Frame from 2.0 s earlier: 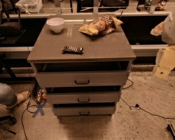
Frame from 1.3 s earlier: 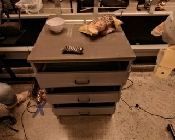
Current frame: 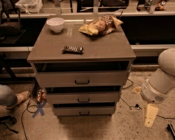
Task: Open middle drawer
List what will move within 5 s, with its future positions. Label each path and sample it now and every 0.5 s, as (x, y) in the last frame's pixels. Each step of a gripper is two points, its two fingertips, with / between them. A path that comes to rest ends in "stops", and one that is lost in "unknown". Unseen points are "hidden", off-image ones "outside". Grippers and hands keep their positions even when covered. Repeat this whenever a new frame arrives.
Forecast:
robot gripper: (133, 91)/(147, 128) (123, 94)/(136, 128) (113, 98)/(125, 127) (107, 98)/(117, 126) (107, 95)/(115, 122) (106, 91)/(112, 117) (104, 89)/(108, 113) (103, 88)/(104, 110) (102, 90)/(102, 104) (102, 92)/(101, 100) (102, 92)/(101, 101)

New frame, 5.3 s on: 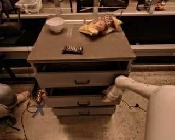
gray drawer with black handle: (83, 97) (83, 97) (83, 97) (83, 98) (83, 98) (83, 98) (83, 99) (83, 100) stops
robot gripper: (102, 92)/(101, 101) (102, 93)/(102, 103) (102, 93)/(102, 105) (102, 92)/(104, 109) (106, 90)/(108, 115) (105, 93)/(106, 112) (105, 95)/(105, 107) (105, 99)/(105, 108) (106, 100)/(106, 109) (106, 99)/(106, 110) (106, 97)/(107, 114)

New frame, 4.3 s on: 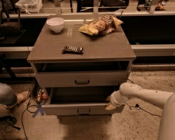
gray drawer with black handle: (83, 101) (83, 101) (83, 101) (83, 101) (83, 101) (83, 101) (83, 102) (83, 104) (83, 107) (83, 109) (83, 109)
robot gripper: (106, 100)/(106, 109) (106, 98)/(107, 113) (105, 96)/(108, 118) (104, 96)/(109, 123) (103, 99)/(110, 126) (104, 100)/(112, 127) (105, 102)/(113, 130) (108, 106)/(114, 128) (110, 113)/(113, 127) (111, 118)/(113, 127) (112, 118)/(113, 127)

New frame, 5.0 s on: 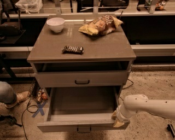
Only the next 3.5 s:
robot gripper: (112, 118)/(113, 127) (112, 118)/(114, 127) (113, 118)/(115, 127) (113, 118)/(115, 128) (114, 119)/(115, 129) (114, 119)/(115, 129) (114, 120)/(117, 135) (114, 120)/(118, 139)

